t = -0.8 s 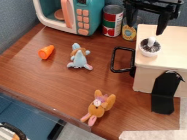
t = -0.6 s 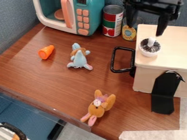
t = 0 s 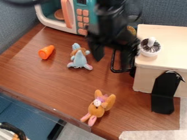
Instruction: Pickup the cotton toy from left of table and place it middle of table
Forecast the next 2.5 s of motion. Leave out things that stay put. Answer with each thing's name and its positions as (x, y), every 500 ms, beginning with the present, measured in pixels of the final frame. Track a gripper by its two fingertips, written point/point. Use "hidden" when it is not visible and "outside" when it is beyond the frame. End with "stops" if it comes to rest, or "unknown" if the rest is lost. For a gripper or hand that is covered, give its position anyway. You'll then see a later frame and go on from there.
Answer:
orange plush bunny: (99, 106) (99, 106) (97, 107) (82, 91) (54, 58) (30, 30)
black robot gripper: (98, 61)/(124, 70) (89, 97)/(110, 110) (87, 107)/(104, 117) (75, 92)/(89, 99) (47, 61)/(61, 64) (24, 35)/(38, 35)

